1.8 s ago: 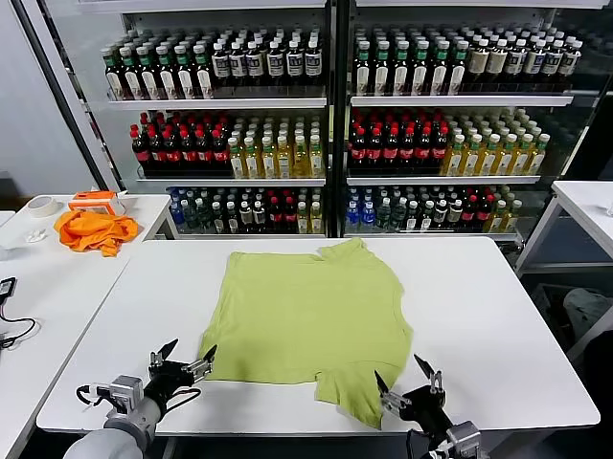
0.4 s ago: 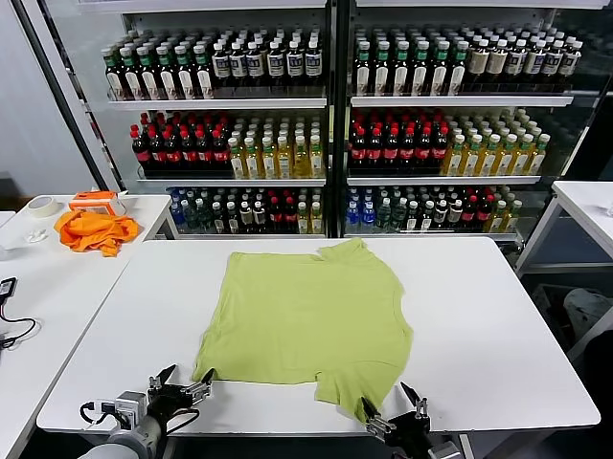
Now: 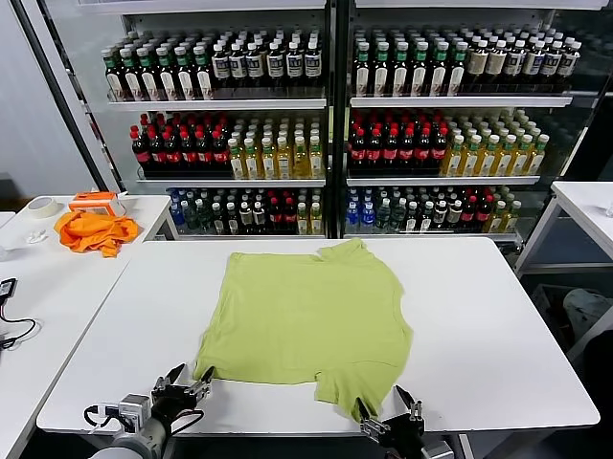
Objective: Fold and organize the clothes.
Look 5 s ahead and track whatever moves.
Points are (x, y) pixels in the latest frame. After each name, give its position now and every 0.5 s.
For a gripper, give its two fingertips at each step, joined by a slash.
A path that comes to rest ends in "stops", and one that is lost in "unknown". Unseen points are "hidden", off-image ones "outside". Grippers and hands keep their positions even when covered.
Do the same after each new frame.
light green T-shirt: (311, 323) (309, 321) (313, 324) (316, 330) (316, 341) (317, 337) (319, 326) stops
robot's left gripper: (186, 372)/(209, 374) (200, 373)/(203, 374) (207, 369)/(209, 369) (198, 377)/(200, 377) (187, 396)/(189, 397) (200, 364)/(202, 365) (212, 332)/(214, 332) (222, 317)/(223, 317) (221, 321)/(224, 322) (201, 315)/(222, 318) (194, 325)/(227, 329)
robot's right gripper: (392, 394)/(362, 403) (383, 393)/(375, 395) (384, 388)/(382, 389) (400, 393)/(397, 394) (404, 398)/(401, 399) (406, 379)/(403, 379) (401, 360)/(398, 361) (394, 350)/(391, 350) (394, 346)/(386, 348) (418, 343)/(389, 348) (433, 353)/(397, 359)

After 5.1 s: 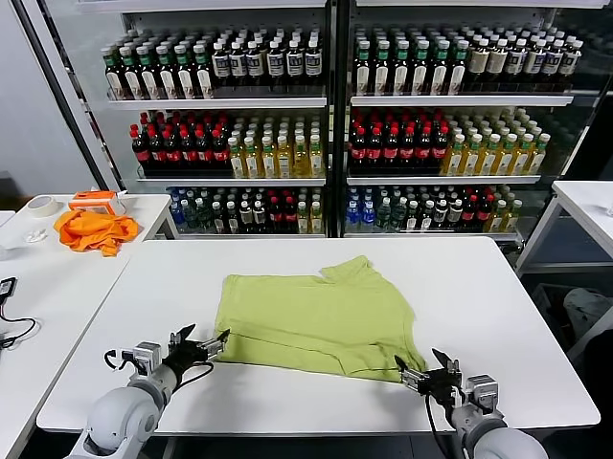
light green T-shirt: (319, 322) (317, 326) (315, 329) (315, 338) (315, 347) (315, 353) (315, 353) (315, 353) (315, 353) (313, 352) (310, 351)
robot's left gripper: (192, 330)/(225, 334) (200, 345)/(221, 349) (210, 357)/(213, 357) (203, 371)/(205, 372) (195, 370)/(210, 375) (188, 334)/(223, 344) (201, 308)/(234, 315) (195, 296)/(226, 301) (196, 295)/(227, 300) (201, 298)/(229, 303) (213, 301)/(225, 304)
robot's right gripper: (432, 356)/(397, 362) (414, 365)/(400, 367) (410, 371)/(407, 371) (414, 393)/(411, 394) (427, 393)/(406, 399) (438, 339)/(398, 349) (404, 292)/(369, 298) (384, 279)/(352, 282) (378, 280)/(347, 282) (375, 281)/(347, 283) (362, 284)/(351, 285)

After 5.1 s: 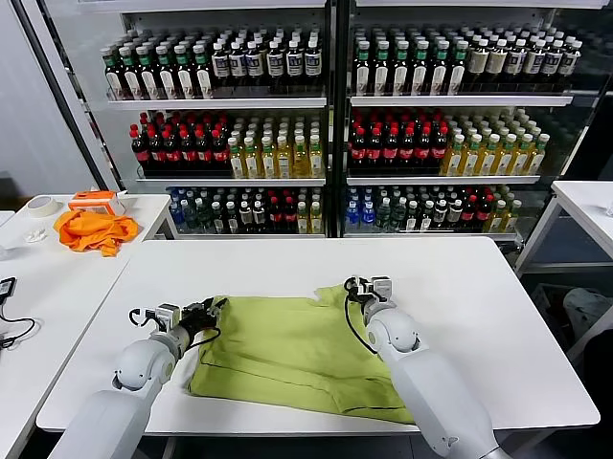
light green T-shirt: (309, 351) (307, 354) (305, 358) (303, 365) (304, 368) (305, 368) (306, 368) (306, 368) (306, 368) (284, 364) (249, 358)
robot's left gripper: (215, 301)/(223, 303) (215, 296)/(217, 296) (211, 307)/(213, 308) (208, 321)/(210, 321) (210, 331)/(211, 331) (207, 334)/(212, 335) (199, 329)/(226, 332) (194, 347)/(225, 347) (213, 347)/(222, 346) (184, 338)/(186, 338) (107, 310)/(110, 310)
robot's right gripper: (361, 284)/(354, 284) (365, 279)/(363, 279) (377, 298)/(375, 298) (384, 318)/(382, 319) (387, 329)/(384, 329) (389, 335)/(378, 337) (411, 334)/(378, 342) (418, 335)/(379, 344) (422, 332)/(382, 341) (416, 326)/(377, 336) (412, 322)/(373, 333)

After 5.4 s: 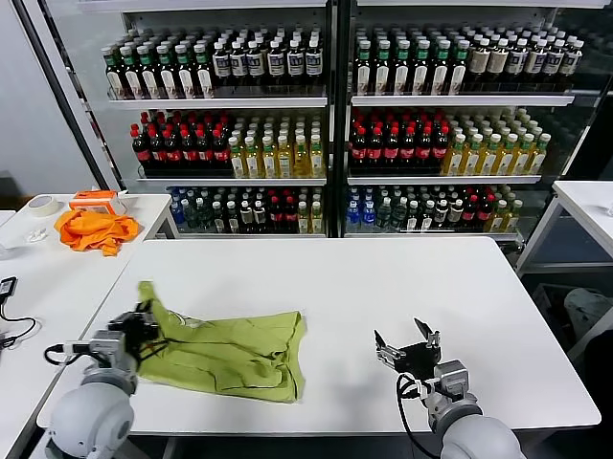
light green T-shirt: (220, 353) (237, 354) (246, 356) (247, 358) (247, 358) (243, 357) (234, 355) (224, 354) (171, 330) (188, 331) (253, 350)
robot's left gripper: (151, 300)/(154, 300) (236, 314)/(238, 314) (270, 322)/(273, 322) (262, 312)/(284, 314) (189, 327)/(226, 329) (183, 341)/(217, 341) (199, 349)/(211, 349) (179, 331)/(181, 331) (109, 289)/(113, 289) (251, 319)/(254, 320) (290, 308)/(301, 310)
robot's right gripper: (416, 322)/(377, 332) (421, 321)/(382, 332) (425, 319)/(386, 329) (427, 315)/(388, 325) (428, 313)/(390, 323) (429, 313)/(390, 323) (430, 312)/(391, 321) (436, 310)/(396, 319) stops

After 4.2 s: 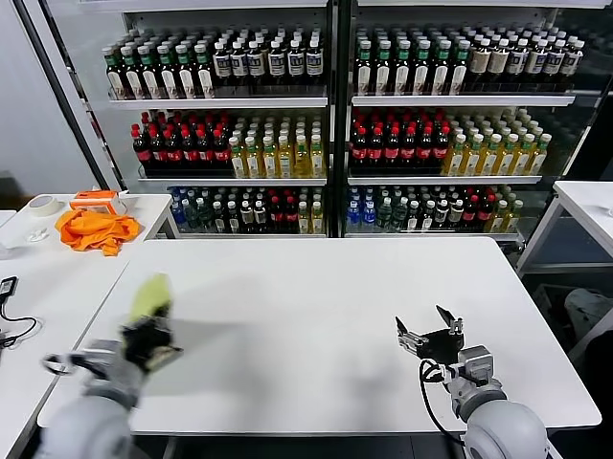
light green T-shirt: (149, 320) (214, 339) (253, 350) (253, 350) (253, 350) (263, 345) (287, 334) (310, 322) (317, 319) stops
robot's left gripper: (165, 302)/(168, 302) (278, 318)/(280, 319) (275, 294)/(296, 298) (210, 281)/(249, 286) (198, 283)/(237, 288) (198, 284)/(237, 288) (197, 283)/(236, 287) (200, 281)/(238, 285) (199, 281)/(237, 285) (203, 276)/(240, 282) (201, 272)/(238, 278)
robot's right gripper: (439, 308)/(399, 318) (440, 309)/(401, 319) (424, 312)/(386, 322) (351, 328)/(316, 338) (319, 320)/(293, 327) (300, 323)/(293, 324) (319, 302)/(317, 302) (356, 295)/(354, 295) (365, 286)/(356, 290) (409, 264)/(381, 276) (449, 261)/(412, 273)

